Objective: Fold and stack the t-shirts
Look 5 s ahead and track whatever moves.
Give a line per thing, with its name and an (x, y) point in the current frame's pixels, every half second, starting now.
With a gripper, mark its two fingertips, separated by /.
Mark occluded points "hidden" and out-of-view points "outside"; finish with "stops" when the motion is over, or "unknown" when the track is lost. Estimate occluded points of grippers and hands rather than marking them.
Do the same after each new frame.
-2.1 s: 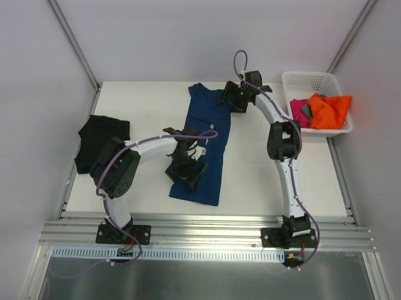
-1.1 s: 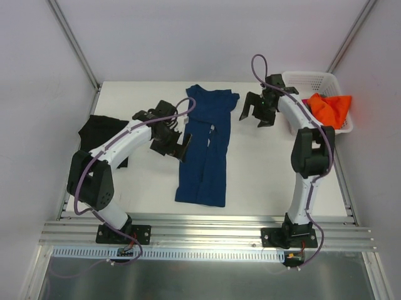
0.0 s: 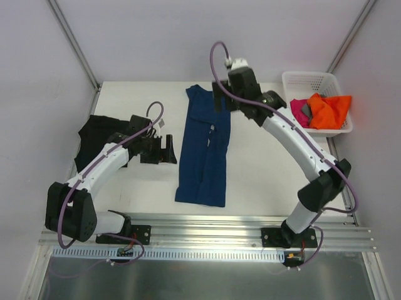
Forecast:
navy blue t-shirt: (206, 146) (206, 146) (206, 146) (206, 146) (206, 146) (206, 146) (206, 146) (206, 146) (207, 145) (208, 141) (210, 134)
robot's left gripper: (158, 161)/(176, 161) (150, 129)/(170, 130) (143, 163)/(160, 158) (158, 184)/(172, 179) (168, 186)/(179, 182) (171, 192)/(181, 187) (173, 193)/(181, 189) (176, 196)/(181, 193) (180, 195)/(180, 195) (190, 185)/(191, 185) (191, 175)/(192, 175)
robot's right gripper: (217, 105)/(240, 101) (241, 129)/(266, 123) (245, 175)/(264, 178) (231, 190)/(248, 198) (218, 183)/(231, 191) (219, 193)/(232, 201) (214, 196)/(225, 201) (214, 196)/(223, 201) (220, 198)/(220, 198) (226, 189)/(226, 189) (231, 170)/(231, 170)

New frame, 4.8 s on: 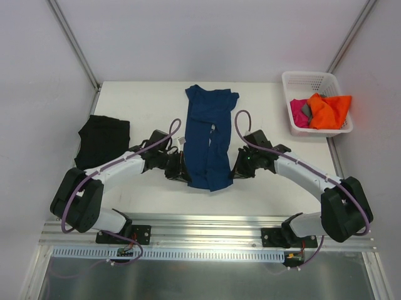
navy blue t-shirt: (209, 137) (210, 129) (211, 122) (212, 119) (211, 119) (210, 119) (210, 119) (210, 119) (210, 116) (212, 113) (212, 112)
robot's left gripper: (191, 180)/(192, 180) (189, 157)/(189, 157) (190, 131)/(190, 131) (194, 118)/(195, 117) (191, 119)/(192, 119) (189, 115)/(190, 115) (179, 115)/(196, 112) (177, 113)/(195, 111) (177, 118)/(195, 117) (178, 131)/(196, 131) (180, 132)/(199, 132)
robot's right gripper: (230, 177)/(230, 177) (233, 153)/(233, 153) (234, 137)/(234, 137) (235, 116)/(235, 117) (231, 117)/(231, 117) (228, 117)/(228, 117) (223, 111)/(234, 116) (211, 117)/(220, 122) (208, 118)/(216, 123) (212, 96)/(220, 101) (213, 95)/(222, 100)

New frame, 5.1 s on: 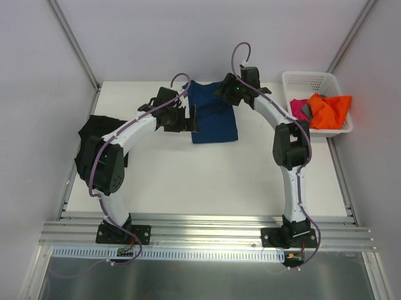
navy blue t-shirt: (212, 112) (213, 112) (215, 122) (216, 132) stops
robot's left gripper: (180, 130)/(199, 130) (175, 107)/(194, 107) (168, 104)/(188, 103) (169, 125)/(188, 121) (168, 124)/(187, 120) (159, 121)/(179, 118) (157, 123)/(177, 121) (158, 132)/(178, 130) (168, 157)/(184, 152) (177, 157)/(188, 151) (187, 158)/(196, 153)
robot's right gripper: (214, 94)/(223, 100) (214, 117)/(224, 123) (215, 129)/(225, 135) (215, 144)/(226, 150) (207, 124)/(218, 130) (195, 136)/(206, 141) (197, 123)/(207, 127) (206, 115)/(218, 119) (228, 153)/(239, 159) (230, 154)/(238, 162) (231, 155)/(238, 163)

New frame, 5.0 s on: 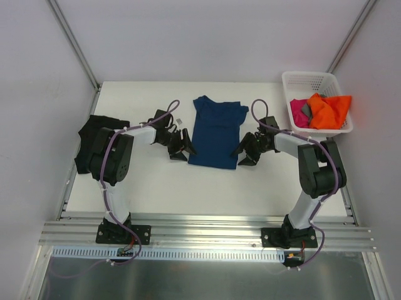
navy blue t-shirt: (216, 133) (216, 133) (217, 133) (217, 133) (217, 135) (218, 133) (217, 126) (217, 122) stops
robot's left gripper: (187, 159)/(196, 154) (189, 162)/(197, 157) (192, 162)/(192, 162) (194, 155)/(195, 155) (193, 147)/(193, 147) (200, 124)/(201, 124) (198, 110)/(199, 110) (190, 111)/(202, 108) (182, 107)/(199, 104) (173, 112)/(190, 108) (181, 121)/(196, 114)
robot's right gripper: (231, 155)/(238, 163) (230, 164)/(235, 169) (231, 166)/(231, 166) (232, 158)/(232, 158) (236, 154)/(236, 154) (241, 134)/(241, 134) (237, 110)/(237, 110) (231, 104)/(236, 109) (230, 95)/(241, 104) (218, 95)/(229, 105) (217, 108)/(227, 118)

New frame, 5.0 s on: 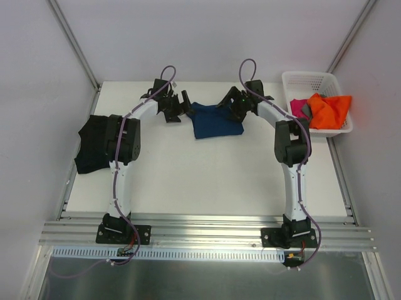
navy blue t-shirt: (216, 120) (216, 120) (217, 121) (207, 124) (170, 123) (141, 126) (128, 129) (120, 129) (115, 128) (111, 128) (114, 127)
robot's left gripper: (181, 121)/(196, 114) (193, 116)/(204, 109) (201, 119)/(203, 117) (196, 122)/(197, 121) (157, 108)/(158, 108) (135, 119)/(136, 118) (120, 118)/(121, 117) (108, 120)/(110, 119) (99, 118)/(100, 117) (95, 118)/(97, 117) (107, 115)/(108, 114)
robot's right gripper: (217, 108)/(227, 118) (217, 108)/(227, 119) (217, 108)/(227, 119) (222, 106)/(232, 117) (246, 101)/(258, 112) (244, 107)/(257, 116) (244, 107)/(257, 116) (243, 110)/(256, 119) (242, 110)/(255, 119) (241, 110)/(254, 120) (237, 111)/(250, 120)

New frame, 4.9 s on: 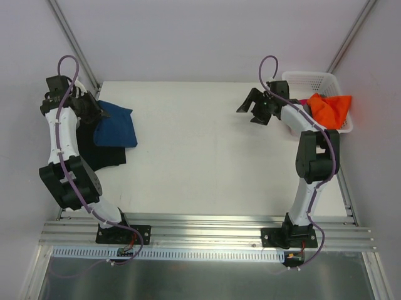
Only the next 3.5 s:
navy blue t-shirt: (115, 126) (106, 129) (105, 138) (104, 139) (102, 138) stops
robot's left gripper: (106, 116)/(107, 115) (96, 119)/(97, 118) (90, 130)/(92, 129) (85, 135)/(87, 134) (82, 133)/(83, 132) (81, 129)/(93, 125) (71, 113)/(93, 106) (103, 116)/(124, 109)
robot's right gripper: (237, 111)/(251, 120) (235, 111)/(248, 120) (235, 111)/(248, 119) (236, 115)/(250, 124) (237, 117)/(251, 125) (237, 117)/(251, 126) (237, 116)/(252, 123) (248, 104)/(268, 108)

